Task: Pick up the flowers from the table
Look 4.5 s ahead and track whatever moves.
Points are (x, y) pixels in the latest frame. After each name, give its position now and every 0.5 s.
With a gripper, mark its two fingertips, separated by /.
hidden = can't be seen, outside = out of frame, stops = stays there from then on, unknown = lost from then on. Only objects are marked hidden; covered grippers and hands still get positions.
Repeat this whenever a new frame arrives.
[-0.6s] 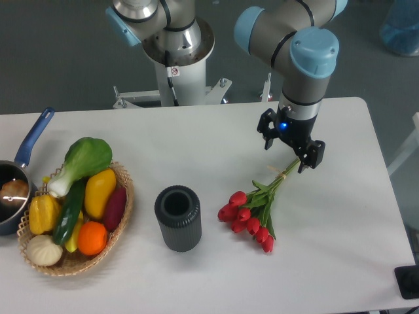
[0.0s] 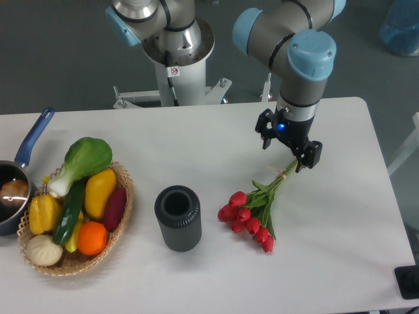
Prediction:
red tulip bouquet: (256, 209) (256, 209) (256, 209) (255, 209) (254, 210) (252, 210) (261, 208) (283, 202) (304, 196) (316, 193)
black robot gripper: (264, 148)/(298, 172) (258, 157)/(290, 181) (252, 166)/(283, 189) (249, 173)/(277, 194) (253, 180)/(273, 195) (256, 186)/(269, 195) (267, 185)/(277, 191) (288, 177)/(299, 182) (309, 169)/(320, 173) (320, 164)/(333, 168)

